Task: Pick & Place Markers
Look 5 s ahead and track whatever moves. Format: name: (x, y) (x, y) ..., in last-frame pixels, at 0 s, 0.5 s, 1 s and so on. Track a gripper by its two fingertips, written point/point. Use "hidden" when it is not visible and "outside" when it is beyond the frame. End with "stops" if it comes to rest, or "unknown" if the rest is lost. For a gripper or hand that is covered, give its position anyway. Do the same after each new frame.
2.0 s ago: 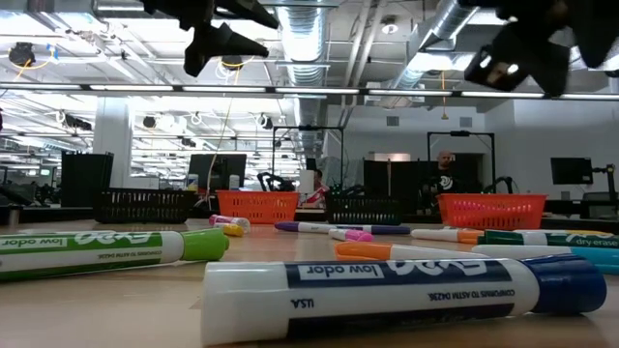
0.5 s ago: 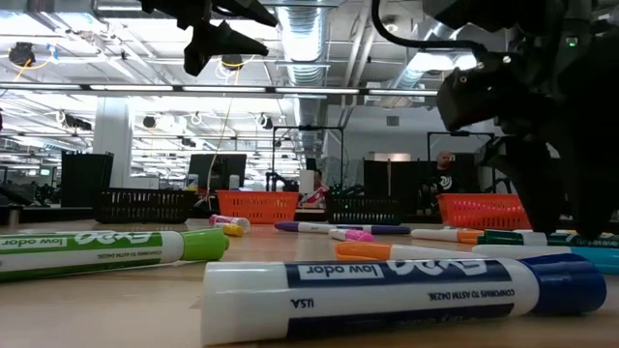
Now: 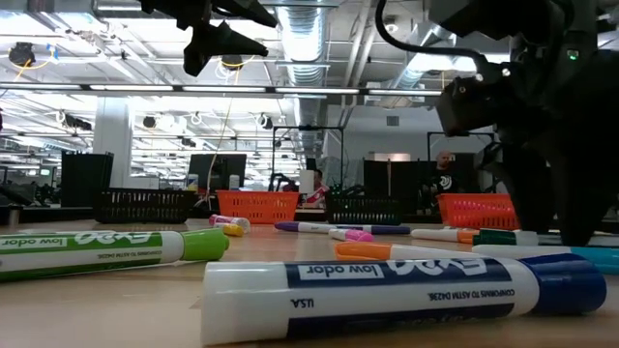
dark green marker: (551, 240) (551, 240) (545, 228) (530, 158) (494, 27) (417, 88) (392, 119) (381, 151) (369, 188) (360, 185) (360, 200)
robot's left gripper: (268, 50)/(276, 25) (268, 50)/(276, 25) (268, 50)/(276, 25) (268, 50)/(276, 26) (265, 59)/(272, 36) (250, 94)/(258, 73) (251, 93)/(260, 75) (251, 81)/(259, 62) (241, 74)/(246, 56) (227, 74)/(230, 55) (227, 73)/(231, 54)
robot's right gripper: (570, 241)/(536, 241) (580, 254)/(546, 253) (563, 248)/(551, 248) (499, 160)/(493, 164) outside (402, 92)/(401, 97) (391, 125)/(391, 125) (361, 151)/(361, 150) (366, 190)/(365, 189) (355, 186)/(354, 185) (356, 207)/(356, 205)

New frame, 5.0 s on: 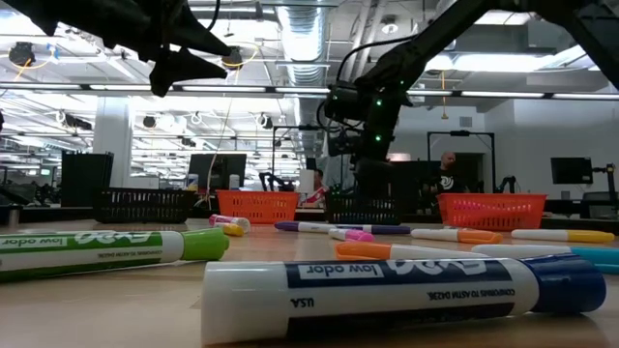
robot's left gripper: (227, 73)/(231, 54) (227, 72)/(231, 53) (227, 72)/(231, 53) (228, 70)/(232, 51) (228, 70)/(232, 50) (228, 70)/(232, 50) (232, 58)/(235, 37) (241, 35)/(241, 9) (278, 70)/(284, 40) (287, 102)/(298, 75) (291, 109)/(303, 81)
robot's right gripper: (356, 207)/(356, 205) (356, 207)/(355, 204) (353, 199)/(352, 195) (340, 167)/(339, 166) (356, 117)/(355, 120) (383, 79)/(383, 82) (421, 76)/(421, 80) (432, 54)/(431, 59) (435, 52)/(434, 58) (439, 41)/(437, 47) (442, 35)/(440, 41)

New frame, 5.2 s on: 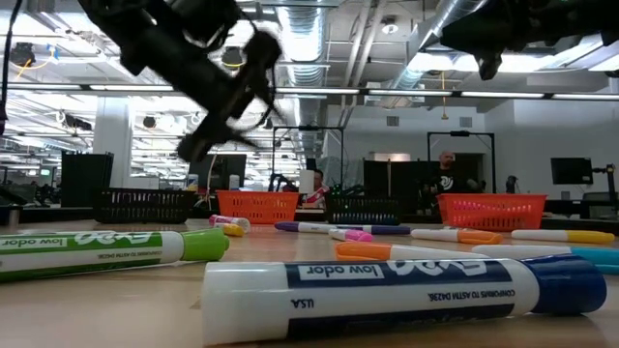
thin yellow-capped marker: (222, 229) (222, 229) (222, 229) (222, 229) (222, 229) (222, 229) (222, 229) (222, 229) (222, 229) (222, 229) (194, 230)
robot's left gripper: (273, 156)/(291, 132) (244, 185)/(266, 167) (225, 197)/(249, 182) (212, 219)/(239, 206) (208, 231)/(234, 219) (208, 231)/(233, 220) (211, 230)/(236, 218) (213, 229)/(237, 217) (206, 233)/(232, 222) (197, 244)/(224, 234) (198, 242)/(209, 239)

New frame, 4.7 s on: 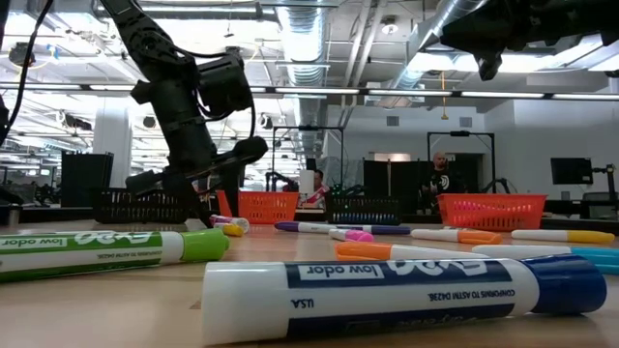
thick pink marker: (229, 223) (221, 223) (221, 223) (219, 222) (231, 200) (263, 146) (295, 92) (324, 95) (351, 112) (351, 133) (360, 159)
thin yellow-capped marker: (222, 229) (175, 230) (171, 230) stops
robot's left gripper: (197, 243)/(222, 235) (198, 242)/(209, 239) (200, 240)/(210, 236) (203, 229)/(213, 226) (218, 224)/(226, 220) (251, 198)/(259, 192) (301, 96)/(304, 87) (305, 86)/(307, 77) (348, 112)/(352, 105) (352, 126)/(357, 122) (365, 150)/(369, 149)

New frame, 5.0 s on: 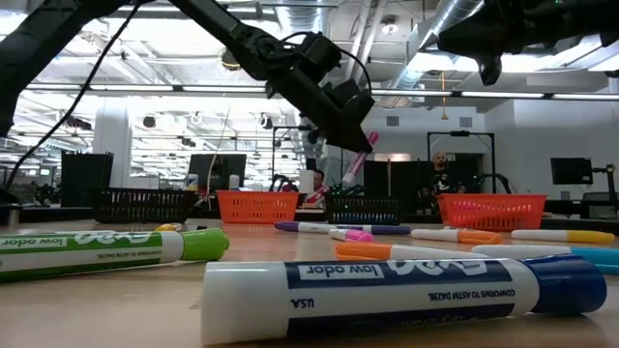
thick pink marker: (360, 159) (360, 173) (360, 181) (358, 183) hidden hidden hidden hidden hidden hidden hidden
robot's left gripper: (365, 150)/(369, 149) (367, 167)/(370, 167) (360, 181)/(363, 181) (361, 180)/(364, 181) (361, 180)/(364, 180) (358, 171)/(366, 172) (341, 73)/(351, 61) (318, 90)/(332, 70) (316, 75)/(331, 51) (316, 68)/(333, 37) (290, 29)/outside

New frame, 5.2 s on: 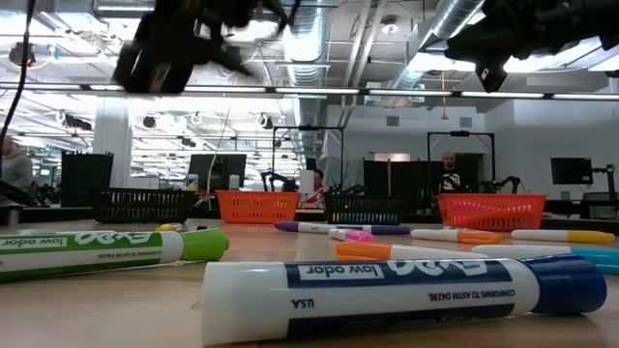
light green marker: (103, 252) (103, 252) (103, 252) (103, 252) (103, 252) (92, 250) (93, 250) (90, 249) (92, 249) (87, 249) (151, 194)
robot's left gripper: (267, 83)/(297, 35) (272, 118)/(305, 74) (207, 152)/(243, 114) (154, 133)/(196, 87) (112, 229)/(154, 210) (97, 247)/(133, 240) (108, 284)/(143, 286) (118, 283)/(154, 284) (122, 284)/(158, 284) (117, 284)/(138, 287) (158, 278)/(170, 279)

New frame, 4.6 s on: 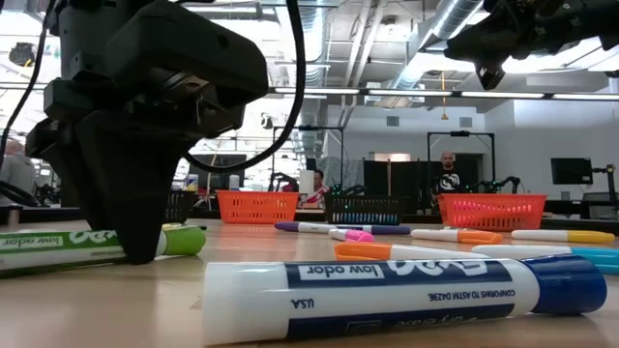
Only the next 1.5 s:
light green marker: (86, 249) (168, 180) (249, 111) (331, 43)
robot's left gripper: (121, 284)/(135, 287) (165, 274)/(177, 275) (263, 118)/(273, 111) (346, 47)/(351, 37)

